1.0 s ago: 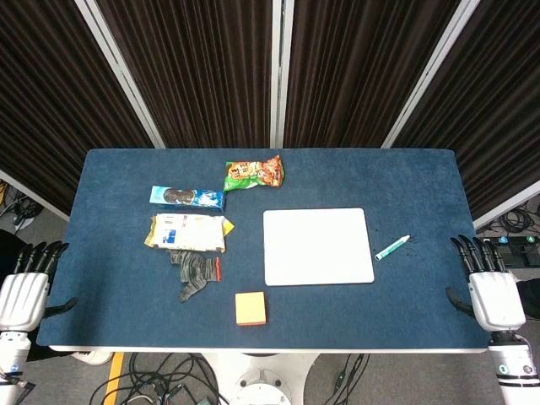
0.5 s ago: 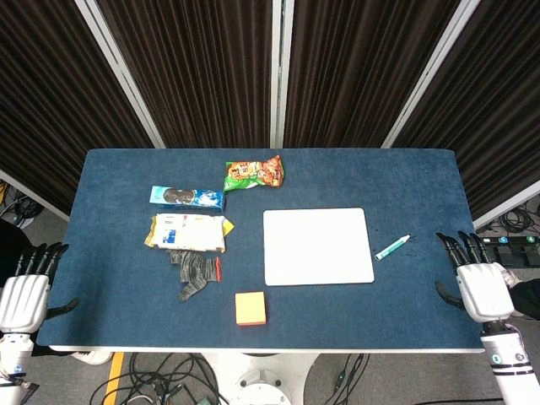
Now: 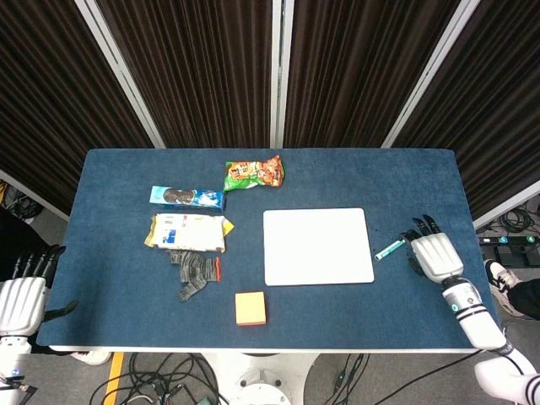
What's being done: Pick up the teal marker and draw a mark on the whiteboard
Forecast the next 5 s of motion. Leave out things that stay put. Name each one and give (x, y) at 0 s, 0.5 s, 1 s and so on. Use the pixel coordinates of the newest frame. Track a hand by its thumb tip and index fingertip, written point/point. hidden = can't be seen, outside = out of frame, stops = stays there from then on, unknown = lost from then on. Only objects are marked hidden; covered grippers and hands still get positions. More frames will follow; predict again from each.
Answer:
teal marker: (392, 247) (392, 247) (392, 247) (392, 246) (376, 241) (339, 235) (318, 230) (305, 231) (302, 238) stops
right robot hand: (410, 258)/(401, 235) (390, 258)/(378, 241) (387, 254)/(375, 239) (387, 251)/(375, 237) (373, 244)/(364, 232) (336, 237)/(335, 229) (315, 230)/(315, 222) (302, 230)/(302, 224) (298, 239)/(298, 232) stops

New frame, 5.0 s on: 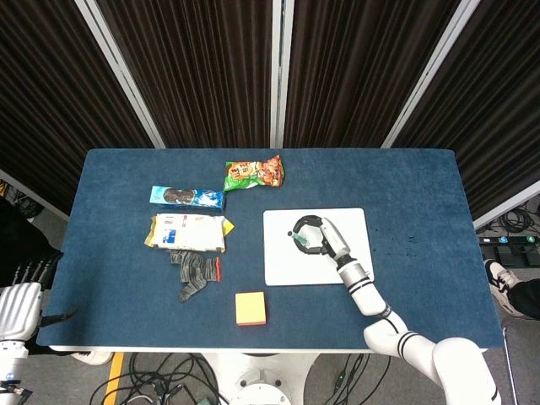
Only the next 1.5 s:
teal marker: (299, 238) (313, 237) (351, 239) (380, 245)
left robot hand: (78, 309)/(63, 252) (79, 308)/(65, 252) (84, 307)/(72, 251) (86, 308)/(75, 252)
right robot hand: (294, 240)/(294, 233) (309, 239)/(309, 232) (347, 243)/(344, 235) (376, 248)/(369, 238)

